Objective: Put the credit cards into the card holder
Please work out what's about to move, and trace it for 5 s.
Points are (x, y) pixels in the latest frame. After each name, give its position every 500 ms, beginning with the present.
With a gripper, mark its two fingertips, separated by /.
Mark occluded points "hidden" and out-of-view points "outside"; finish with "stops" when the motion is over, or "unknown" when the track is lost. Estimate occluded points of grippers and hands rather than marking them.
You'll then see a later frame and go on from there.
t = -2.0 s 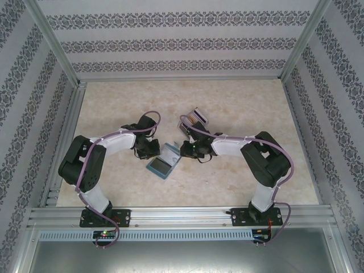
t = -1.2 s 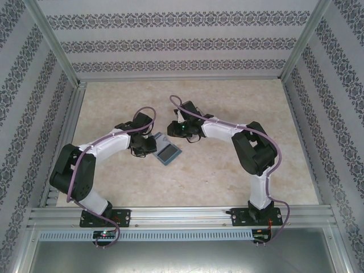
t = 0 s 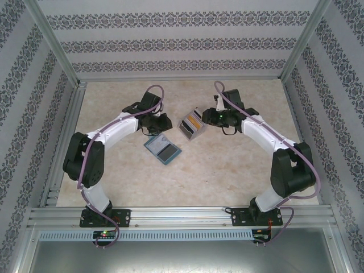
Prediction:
robot's left gripper: (168, 129)/(171, 128) (177, 129)/(179, 128) (185, 128)/(187, 126) (185, 129)/(188, 128) stops
robot's right gripper: (203, 118)/(208, 120) (208, 119)/(214, 120) (204, 115)/(211, 116) (202, 114)/(208, 115) (196, 115)/(203, 115) (196, 116)/(203, 116) (195, 116)/(203, 117) (195, 116)/(203, 116) (196, 115)/(203, 115) (196, 115)/(203, 115) (199, 114)/(202, 114)

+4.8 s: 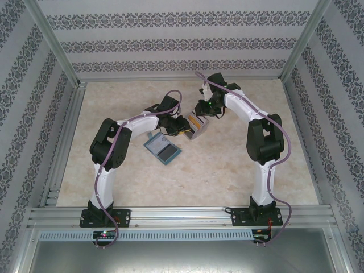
pale pink credit card: (201, 117) (202, 115) (197, 121) (190, 134) (182, 146) (179, 151) (178, 153) (177, 155) (177, 154) (172, 150) (170, 149)
robot's left gripper: (186, 132)/(189, 130) (186, 132)/(189, 130) (186, 132)/(190, 130) (185, 129)/(189, 127) (175, 124)/(179, 123) (167, 128)/(171, 126) (164, 130)/(168, 129) (162, 132)/(166, 131) (157, 135)/(161, 134) (154, 128)/(158, 127) (147, 149)/(150, 149)
robot's right gripper: (197, 115)/(202, 115) (201, 113)/(202, 113) (204, 108)/(204, 108) (206, 107)/(206, 107) (187, 138)/(187, 138) (169, 169)/(170, 169) (176, 159)/(177, 159) (180, 154)/(180, 154) (179, 152)/(180, 152) (176, 145)/(176, 145) (174, 147)/(174, 147)

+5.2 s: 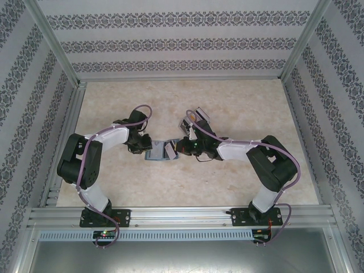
pale pink credit card: (171, 150) (169, 150) (169, 149) (168, 149) (166, 148) (164, 148) (162, 149) (161, 150) stops
robot's right gripper: (175, 149)/(176, 149) (174, 148)/(174, 148) (174, 149)/(174, 149) (174, 148)/(174, 148) (171, 147)/(171, 147) (170, 147)/(170, 147) (168, 149)/(168, 149) (167, 151)/(169, 152) (169, 145)/(170, 145) (170, 152)/(171, 152) (165, 152)/(167, 152)

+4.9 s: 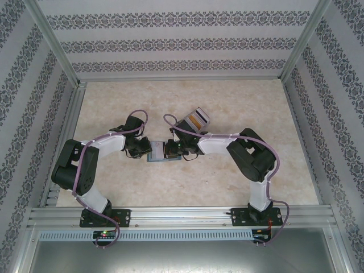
robot's left gripper: (148, 153)/(150, 152) (148, 152)/(150, 152) (147, 146)/(150, 145) (141, 150)/(148, 147) (135, 152)/(145, 149) (136, 155)/(147, 152) (145, 151)/(146, 151) (147, 139)/(148, 139) (150, 139)/(150, 139) stops
robot's right gripper: (166, 152)/(167, 152) (161, 151)/(162, 151) (164, 150)/(165, 150) (166, 150)/(167, 151) (166, 150)/(167, 151) (166, 151)/(167, 151) (165, 151)/(167, 151) (164, 152)/(165, 152) (162, 149)/(167, 150) (157, 144)/(164, 145) (156, 146)/(164, 147)

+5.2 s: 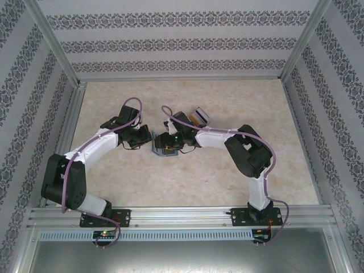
pale pink credit card: (158, 144) (159, 144) (159, 144) (159, 144) (161, 144) (166, 145) (170, 145) stops
robot's left gripper: (150, 140)/(151, 139) (150, 140)/(150, 139) (150, 140)/(150, 139) (150, 140)/(150, 139) (150, 140)/(151, 140) (150, 140)/(151, 140) (149, 141)/(149, 140) (148, 141)/(148, 141) (142, 149)/(148, 147) (146, 130)/(154, 127) (166, 126)/(173, 123)
robot's right gripper: (156, 146)/(163, 147) (161, 144)/(169, 146) (168, 142)/(177, 143) (156, 146)/(164, 146) (155, 146)/(164, 146) (166, 143)/(174, 144) (171, 142)/(180, 143) (158, 144)/(166, 144) (169, 138)/(176, 138) (196, 117)/(204, 119) (204, 110)/(212, 112)

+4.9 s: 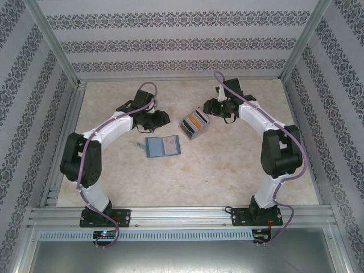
red credit card: (200, 118) (200, 118) (200, 118) (200, 118) (200, 118) (200, 117) (200, 116) (202, 112) (200, 113) (190, 121) (180, 128)
robot's left gripper: (161, 126)/(168, 122) (177, 128)/(184, 125) (179, 132)/(186, 129) (181, 132)/(187, 129) (181, 132)/(187, 129) (181, 132)/(187, 129) (181, 132)/(187, 129) (181, 132)/(187, 129) (180, 128)/(187, 125) (173, 131)/(180, 128) (157, 138)/(163, 135)
robot's right gripper: (205, 110)/(214, 112) (199, 113)/(207, 115) (196, 114)/(204, 115) (195, 116)/(203, 116) (195, 116)/(203, 117) (196, 115)/(203, 116) (199, 115)/(202, 115) (203, 113)/(204, 113) (208, 104)/(209, 104) (199, 110)/(200, 110) (183, 122)/(184, 122)

